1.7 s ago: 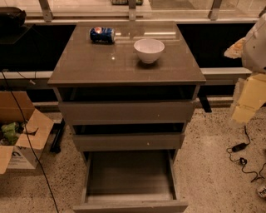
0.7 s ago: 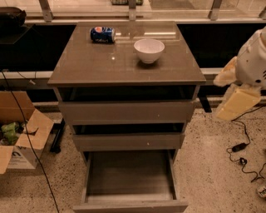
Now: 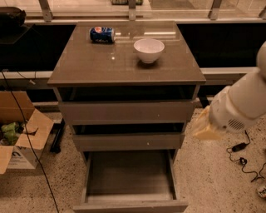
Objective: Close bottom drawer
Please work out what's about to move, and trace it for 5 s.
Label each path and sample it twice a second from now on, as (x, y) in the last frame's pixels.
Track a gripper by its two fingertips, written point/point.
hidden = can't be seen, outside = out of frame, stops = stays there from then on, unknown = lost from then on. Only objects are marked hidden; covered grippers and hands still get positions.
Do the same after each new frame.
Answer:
robot gripper with yellow fingers: (193, 126)/(193, 136) (188, 144)/(186, 154) (181, 157)/(179, 166) (173, 167)/(174, 174) (170, 177)/(172, 182) (171, 186)/(173, 191) (172, 195)/(173, 200) (170, 197)/(172, 203) (167, 207)/(169, 211) (164, 210)/(166, 211) (162, 211)/(165, 211)

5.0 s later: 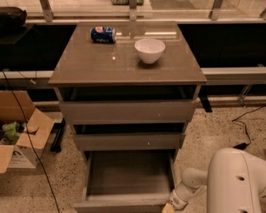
gray drawer: (131, 181) (131, 178) (130, 176) (130, 174) (130, 171) (130, 170) (130, 169) (130, 168) (130, 166) (130, 165) (130, 163)
robot gripper with yellow fingers: (162, 211)/(165, 211) (160, 209)/(162, 211) (158, 203)/(160, 207) (156, 196)/(159, 200) (154, 189)/(157, 193) (154, 189)/(156, 193) (153, 186)/(155, 190) (152, 184)/(155, 188) (152, 182)/(154, 186) (151, 179)/(153, 183) (150, 176)/(153, 180)

